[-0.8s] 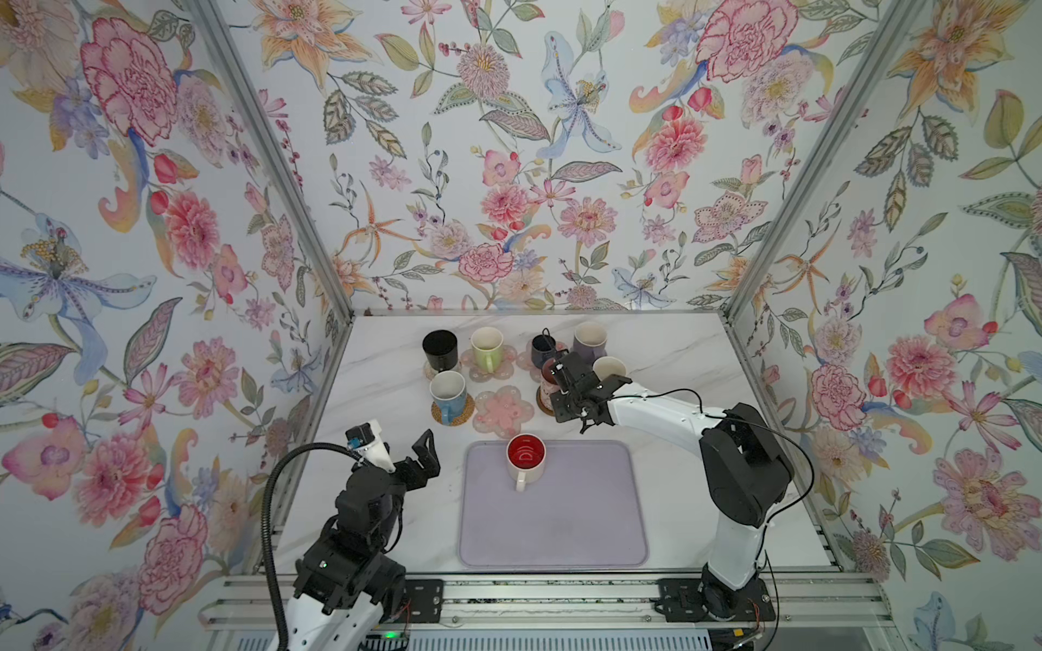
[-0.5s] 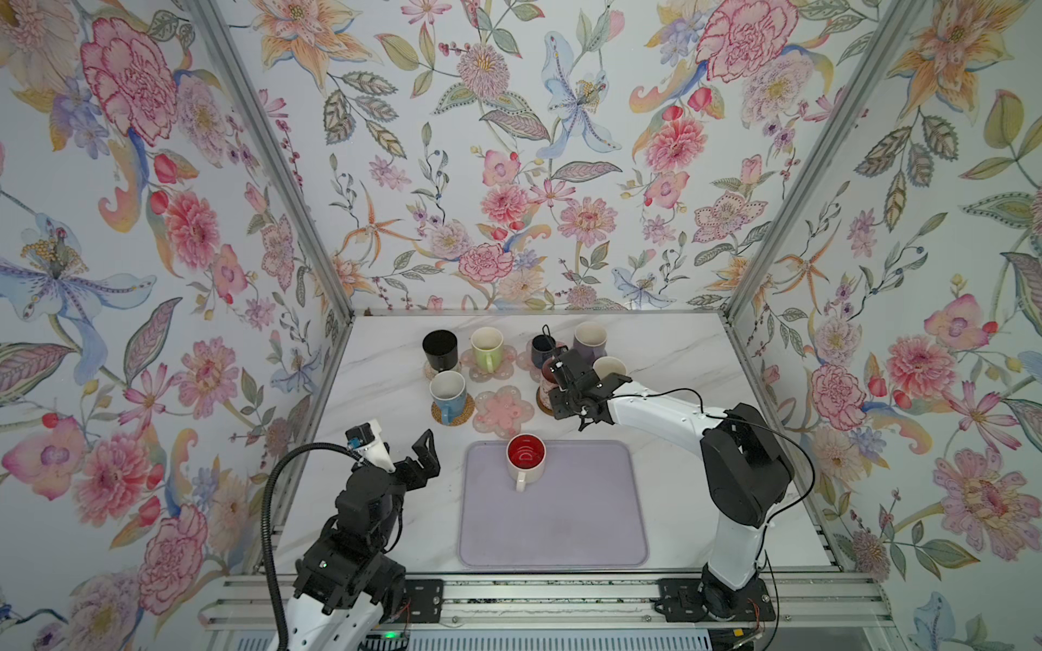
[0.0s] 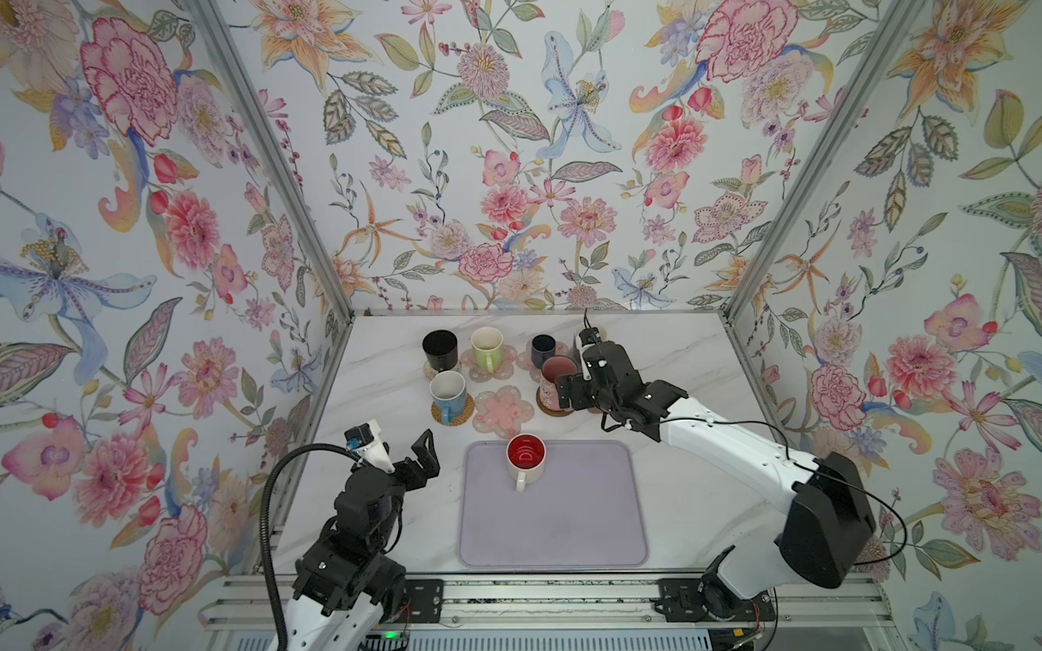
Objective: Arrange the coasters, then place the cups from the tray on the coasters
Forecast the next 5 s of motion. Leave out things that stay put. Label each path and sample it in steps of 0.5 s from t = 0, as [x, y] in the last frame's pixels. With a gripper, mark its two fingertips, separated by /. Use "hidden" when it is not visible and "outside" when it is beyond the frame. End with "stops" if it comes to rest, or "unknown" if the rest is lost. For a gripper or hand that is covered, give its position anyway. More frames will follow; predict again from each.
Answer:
white mug with red interior: [526, 459] [526, 459] [526, 459] [526, 459] [526, 459] [526, 459] [526, 459] [525, 457] [514, 447] [481, 413] [496, 403]
left gripper: [376, 423]/[430, 430] [376, 423]/[430, 430] [407, 426]/[453, 431] [448, 440]/[486, 450] [489, 459]/[519, 473] [510, 467]/[536, 478] [519, 475]/[531, 480] [519, 475]/[527, 478] [509, 463]/[517, 466] [476, 429]/[485, 432] [491, 418]/[499, 421]
right gripper: [560, 400]/[576, 368] [602, 435]/[619, 405] [601, 432]/[617, 403] [602, 431]/[618, 402] [603, 431]/[619, 402] [604, 430]/[620, 401] [604, 430]/[620, 401] [604, 433]/[621, 403] [609, 430]/[627, 400] [614, 428]/[632, 400] [620, 426]/[640, 400]

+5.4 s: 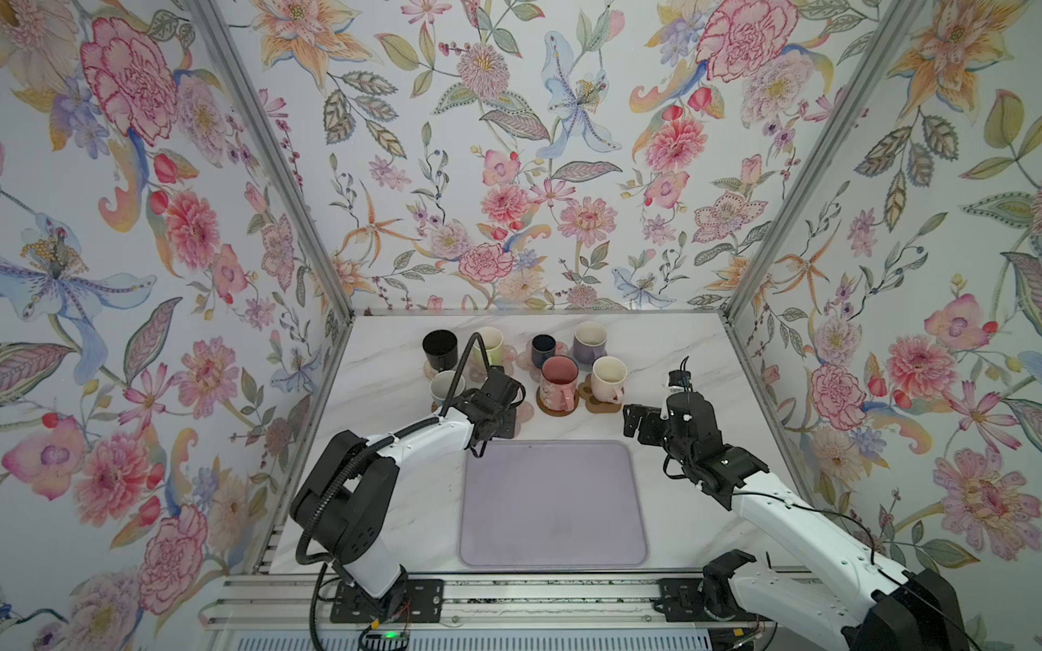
left gripper: [495, 417]/[503, 420] [495, 417]/[503, 420] [495, 417]/[503, 420] [495, 415]/[504, 419] [492, 412]/[510, 419] [486, 408]/[518, 419] [435, 409]/[474, 414] [392, 421]/[437, 421] [377, 431]/[425, 428] [366, 432]/[414, 426] [352, 430]/[396, 424]
right gripper: [624, 425]/[646, 400] [625, 423]/[650, 400] [625, 423]/[650, 400] [626, 422]/[651, 400] [629, 420]/[656, 400] [634, 417]/[665, 400] [670, 415]/[715, 418] [686, 404]/[734, 417] [688, 394]/[735, 409] stops

